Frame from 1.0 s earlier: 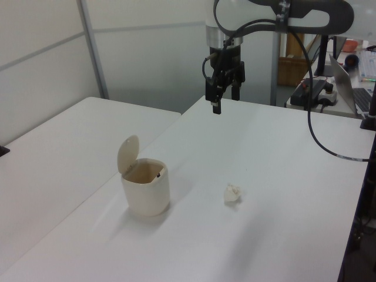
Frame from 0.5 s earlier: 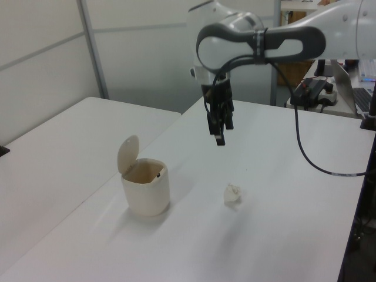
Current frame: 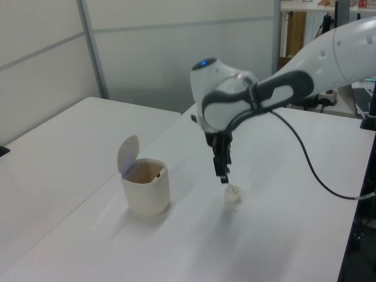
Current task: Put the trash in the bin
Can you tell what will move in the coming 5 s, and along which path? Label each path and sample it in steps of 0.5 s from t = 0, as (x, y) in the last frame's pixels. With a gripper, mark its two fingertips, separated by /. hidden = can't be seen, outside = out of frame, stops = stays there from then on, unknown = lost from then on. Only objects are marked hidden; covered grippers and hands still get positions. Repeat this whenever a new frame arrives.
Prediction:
crumpled white paper: (232, 193) (232, 193) (227, 189) (204, 168) (168, 155) hidden hidden hidden hidden hidden hidden
gripper: (228, 166)/(225, 183) (232, 184)/(231, 200) (229, 189)/(228, 197) (203, 161)/(201, 167) (164, 151)/(161, 157) (156, 151)/(146, 164) (179, 150)/(169, 166) (216, 121)/(206, 136) (224, 114)/(212, 129) (227, 107)/(214, 122) (227, 107)/(214, 122)

